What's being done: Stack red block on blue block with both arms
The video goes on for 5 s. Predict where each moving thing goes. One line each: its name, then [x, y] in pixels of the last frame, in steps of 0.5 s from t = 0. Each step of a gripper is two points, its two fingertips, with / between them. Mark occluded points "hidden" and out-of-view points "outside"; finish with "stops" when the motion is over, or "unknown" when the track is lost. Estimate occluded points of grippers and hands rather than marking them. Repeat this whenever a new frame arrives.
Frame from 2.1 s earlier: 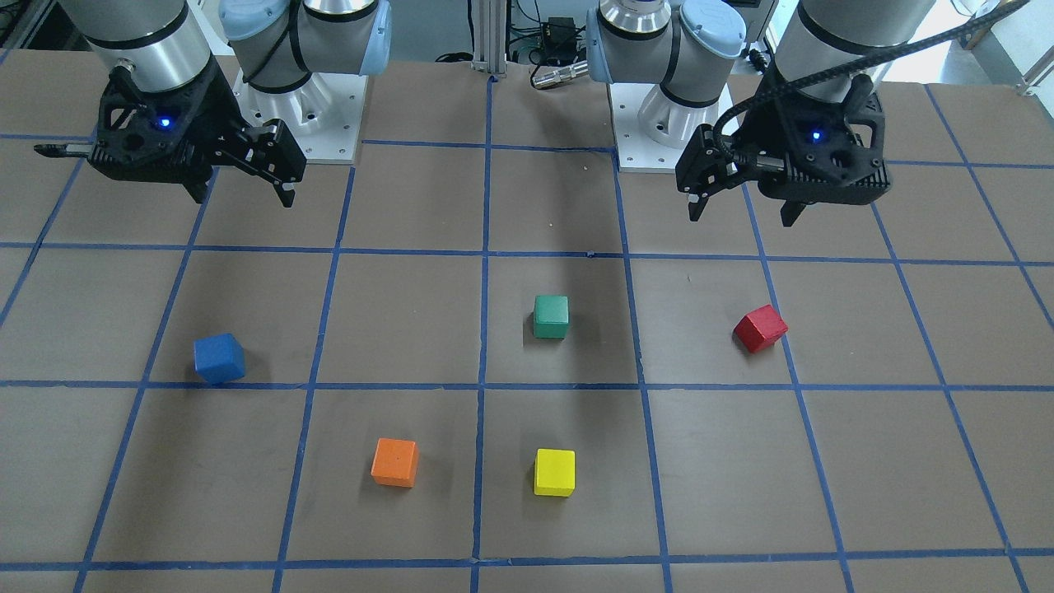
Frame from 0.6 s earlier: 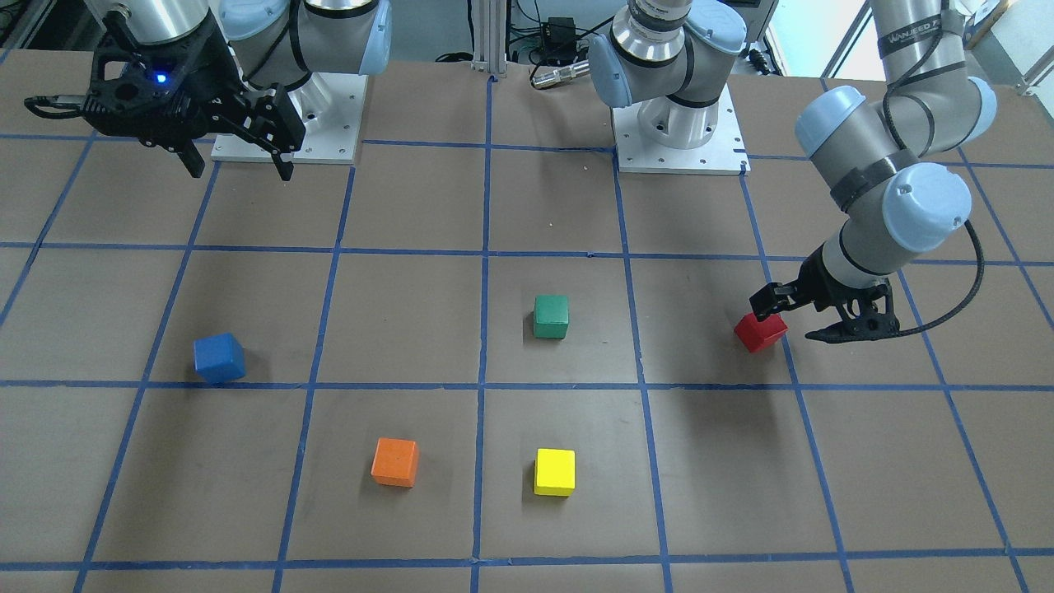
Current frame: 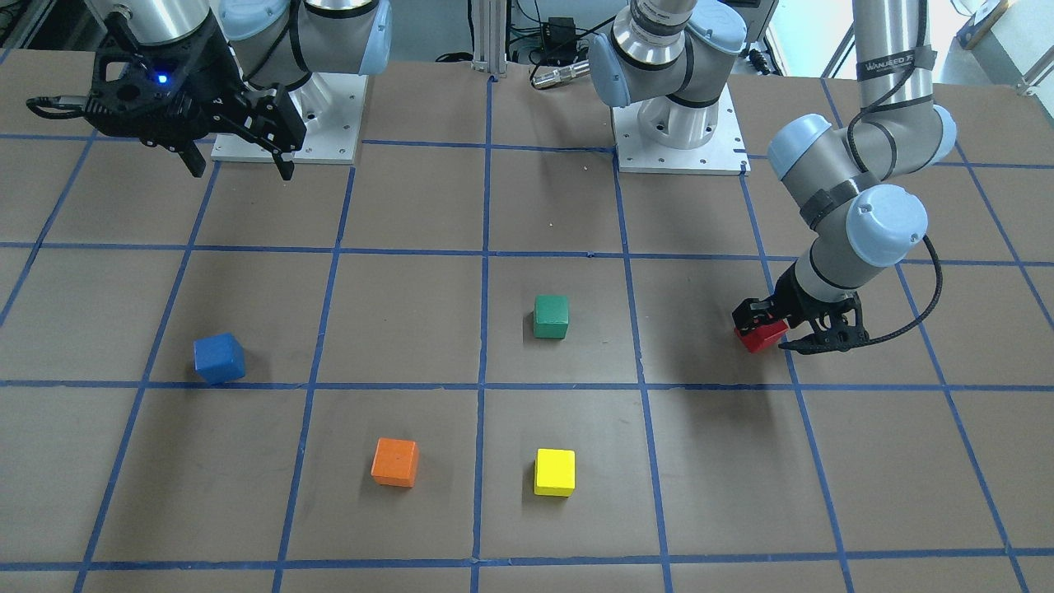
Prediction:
red block: [761, 331] [721, 331] [680, 331] [583, 344] [485, 360] [479, 366] stops
robot's left gripper: [790, 322]/[740, 330] [782, 333]/[750, 336] [725, 331]/[689, 330] [565, 329]/[528, 327] [503, 364]/[468, 361] [508, 369]/[453, 364] [603, 345]/[534, 333] [766, 265]/[686, 251] [776, 216]/[694, 208] [758, 213]/[677, 206] [753, 216]/[673, 209]
robot's right gripper: [284, 172]/[202, 168] [284, 171]/[202, 167] [285, 171]/[204, 168] [284, 171]/[202, 167] [283, 171]/[201, 169] [283, 169]/[199, 170] [283, 173]/[199, 173] [288, 181]/[206, 181] [337, 211]/[261, 209] [430, 266]/[359, 261] [462, 322]/[396, 312]

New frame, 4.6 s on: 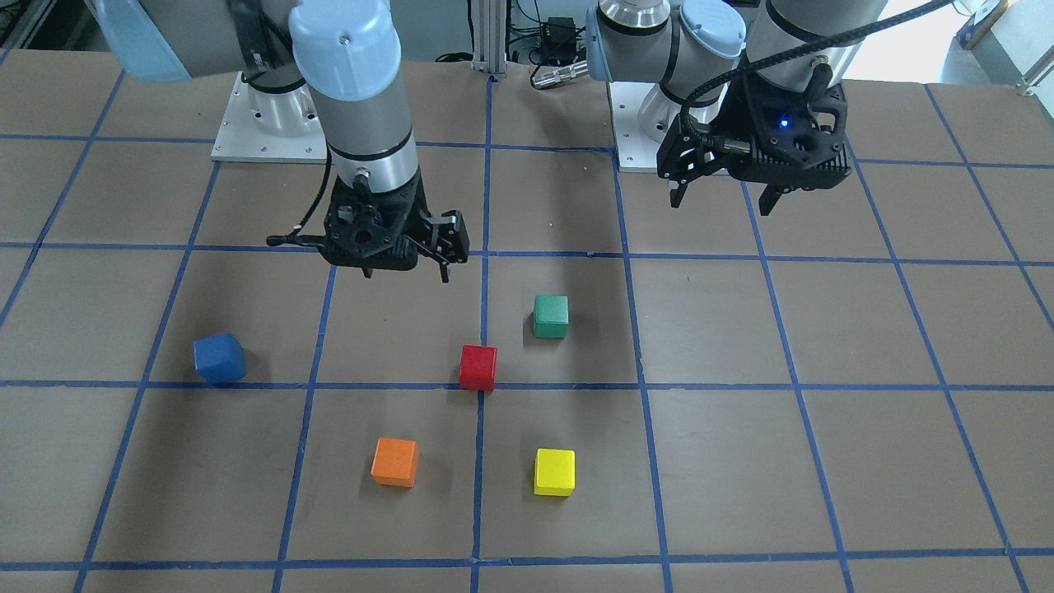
red block: [478, 367] [478, 367] [478, 367] [478, 367] [478, 367] [478, 367] [478, 367] [420, 359] [357, 350] [285, 340] [221, 334]
robot's right gripper: [439, 274]/[369, 268] [462, 330]/[396, 319] [475, 356]/[413, 347] [490, 366]/[428, 359] [501, 371]/[440, 366] [504, 370]/[446, 366] [496, 368]/[462, 366] [488, 358]/[452, 356] [409, 348]/[367, 344] [290, 334]/[247, 333] [231, 331]/[189, 333]

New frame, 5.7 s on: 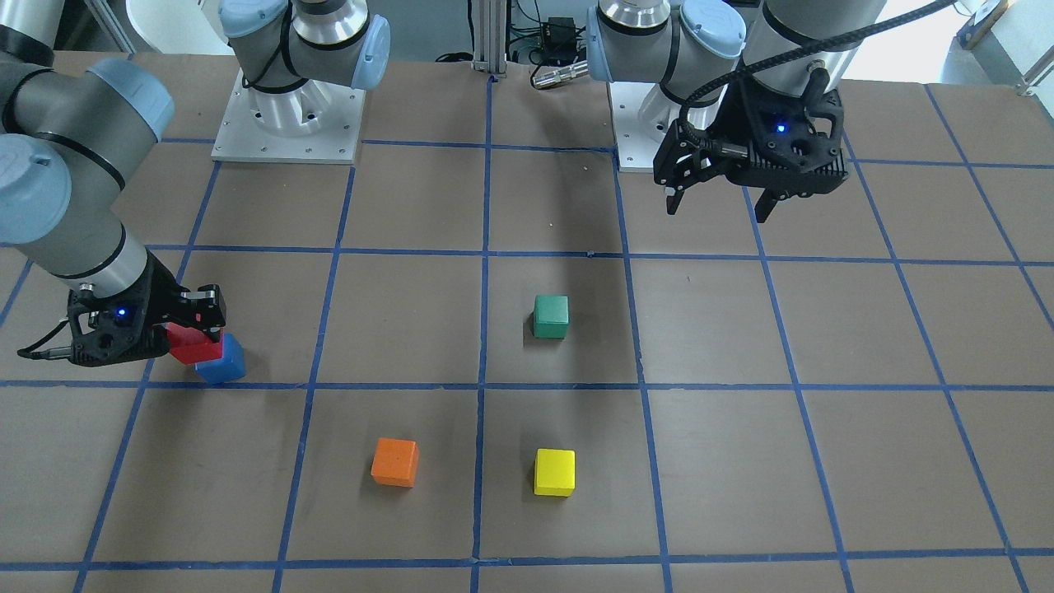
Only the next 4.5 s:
robot's right gripper: [211, 333]/[170, 339] [216, 335]/[176, 342] [211, 339]/[170, 345] [210, 340]/[170, 346] [215, 340]/[175, 347] [220, 341]/[162, 350] [211, 325]/[138, 332] [213, 249]/[137, 247] [278, 218]/[198, 216] [288, 202]/[208, 201]

